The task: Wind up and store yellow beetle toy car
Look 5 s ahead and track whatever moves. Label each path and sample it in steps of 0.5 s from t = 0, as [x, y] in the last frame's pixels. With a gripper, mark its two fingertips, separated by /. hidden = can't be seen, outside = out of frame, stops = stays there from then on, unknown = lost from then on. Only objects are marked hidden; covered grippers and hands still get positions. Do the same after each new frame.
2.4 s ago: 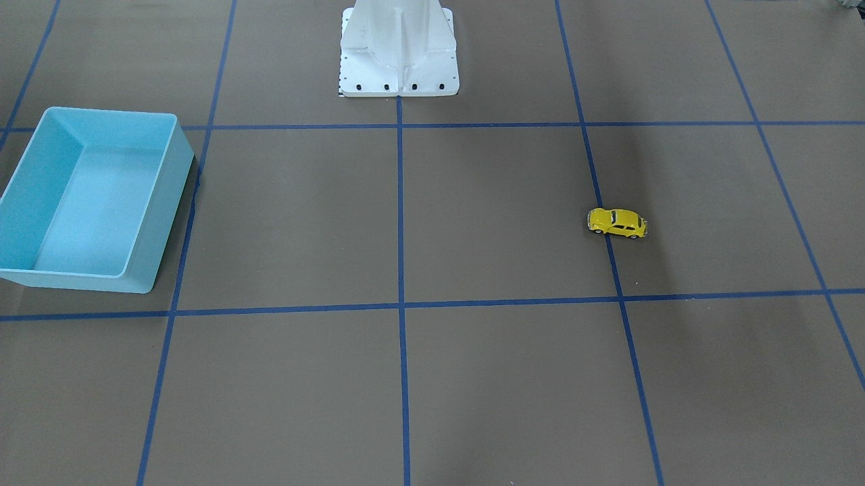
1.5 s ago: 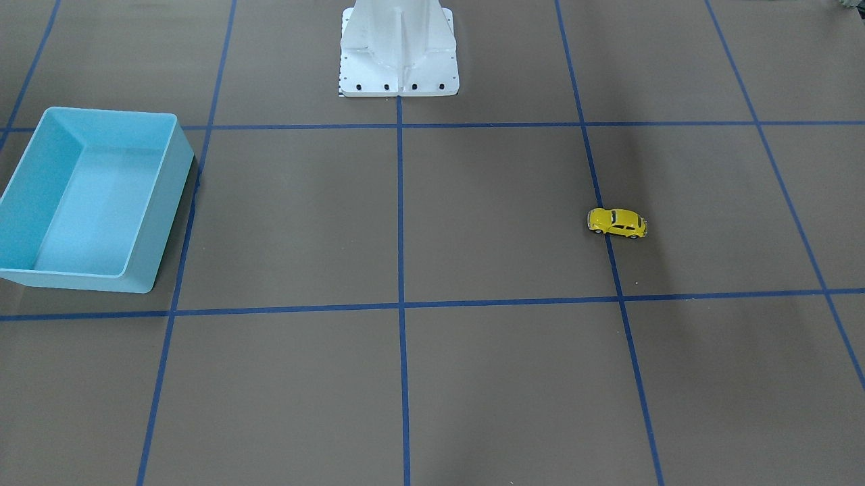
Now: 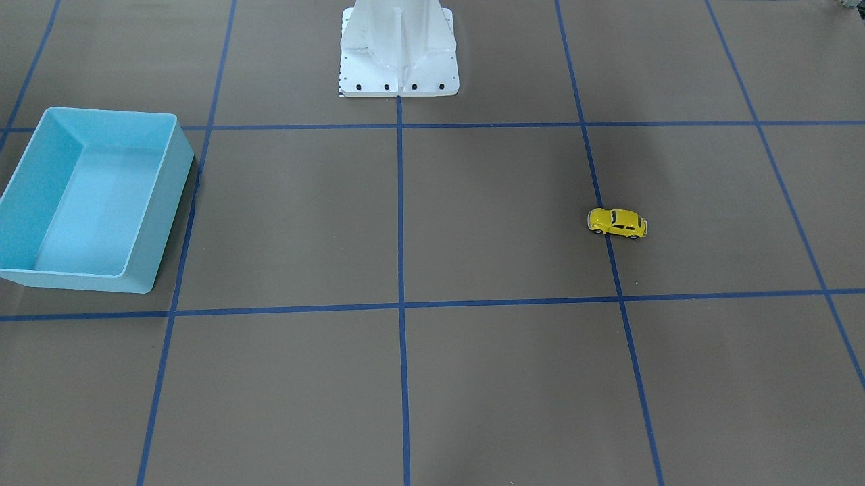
robot's left gripper: outside [838, 177]/[782, 154] [734, 176]/[686, 145] [660, 180]/[627, 144] [629, 195]/[609, 156] [623, 207]/[614, 168] [620, 226]/[612, 187] [615, 243]/[608, 203] [612, 242]/[605, 202] [613, 242]/[607, 203] [619, 244]/[613, 204]

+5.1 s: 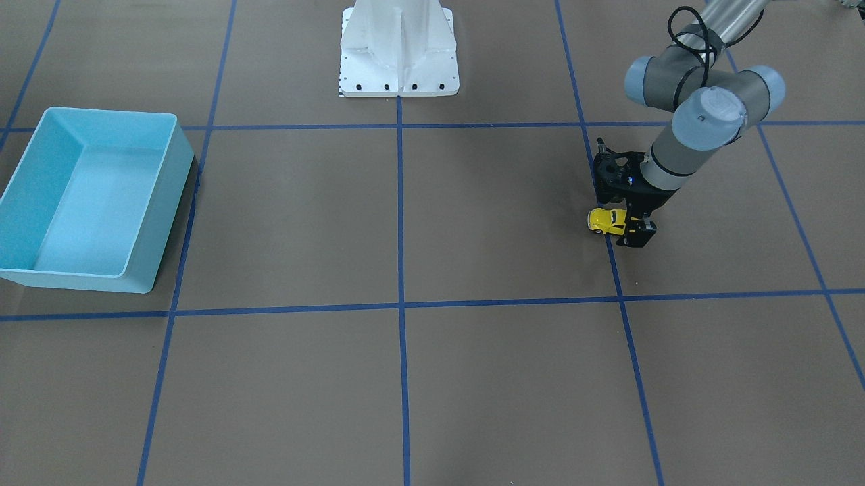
yellow beetle toy car: [618, 223] [620, 224] [623, 225] [626, 227] [621, 221] [616, 218] [614, 218] [617, 219] [626, 218] [635, 217] [646, 217]
robot's left gripper: [619, 244]/[613, 205] [616, 242]/[612, 207] [610, 235]/[608, 216] [620, 236]/[617, 218] [620, 232]/[617, 213] [611, 228]/[607, 209] [610, 229]/[606, 210] [612, 228]/[608, 210] [624, 229]/[619, 209] [629, 229]/[624, 210] [641, 229]/[637, 210]

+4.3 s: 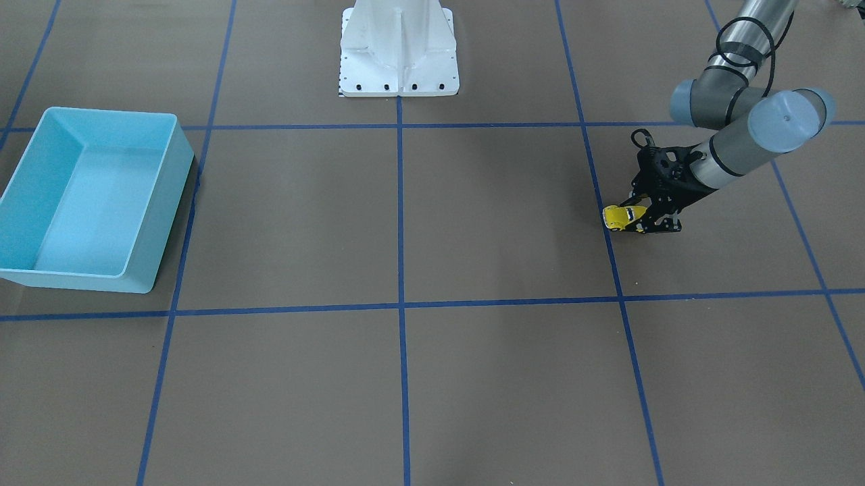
yellow beetle toy car: [631, 217] [642, 217] [659, 218] [682, 221] [697, 223] [713, 226] [619, 222] [450, 215] [280, 210] [216, 208] [216, 208]
robot's left gripper: [627, 229]/[622, 210] [637, 230]/[633, 211] [653, 228]/[649, 210] [684, 233]/[680, 214] [710, 237]/[706, 218] [735, 238]/[728, 215] [754, 235]/[743, 196] [762, 236]/[747, 196] [765, 238]/[738, 198] [776, 238]/[740, 206] [818, 235]/[777, 215]

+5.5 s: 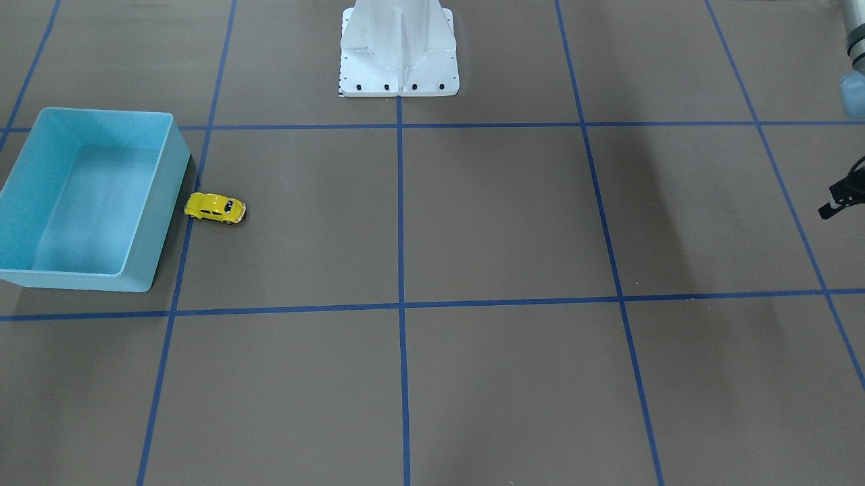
yellow beetle toy car: [216, 208] [216, 208] [216, 208] [216, 208] [216, 208] [216, 208] [216, 208] [216, 208] [216, 208] [213, 204] [205, 191]
robot's left gripper: outside/[824, 217] outside/[842, 207] outside/[859, 187] outside outside outside stops
robot's right gripper: outside [115, 252]/[54, 281] [183, 228]/[134, 263] [221, 204]/[186, 245] [216, 204]/[184, 246] [223, 199]/[195, 239] [230, 191]/[209, 231] [235, 185]/[216, 225] [235, 184]/[217, 224] [231, 187]/[214, 225] [225, 196]/[217, 215]

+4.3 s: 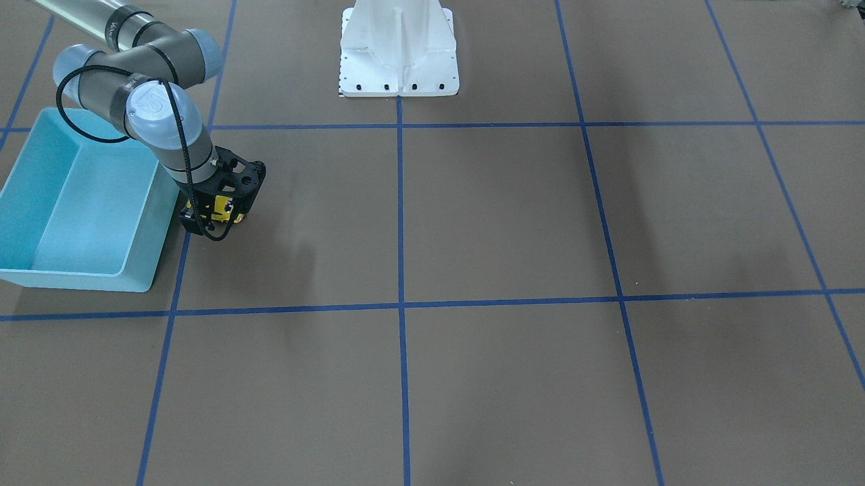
yellow beetle toy car: [216, 208] [208, 195] [200, 183] [179, 174] [132, 177] [107, 188] [107, 200] [115, 204] [123, 207] [131, 209] [132, 210]
robot's right gripper: [233, 186]/[215, 225] [227, 193]/[214, 221] [224, 182]/[215, 202] [187, 162]/[175, 183] [132, 163]/[121, 185] [110, 175]/[99, 197] [117, 189]/[106, 210] [125, 193]/[115, 214] [130, 194]/[120, 214] [130, 189]/[117, 216] [126, 174]/[104, 217]

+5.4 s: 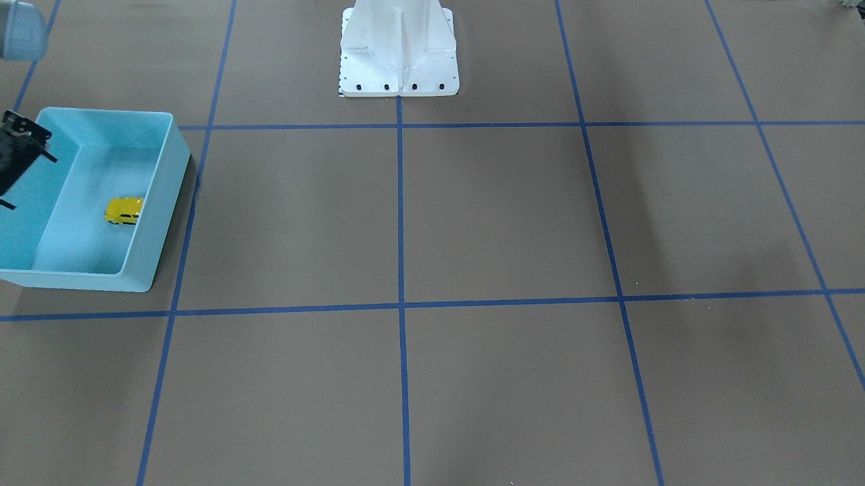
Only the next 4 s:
robot's right gripper: [58, 161]/[22, 204] outside outside outside outside outside outside outside outside

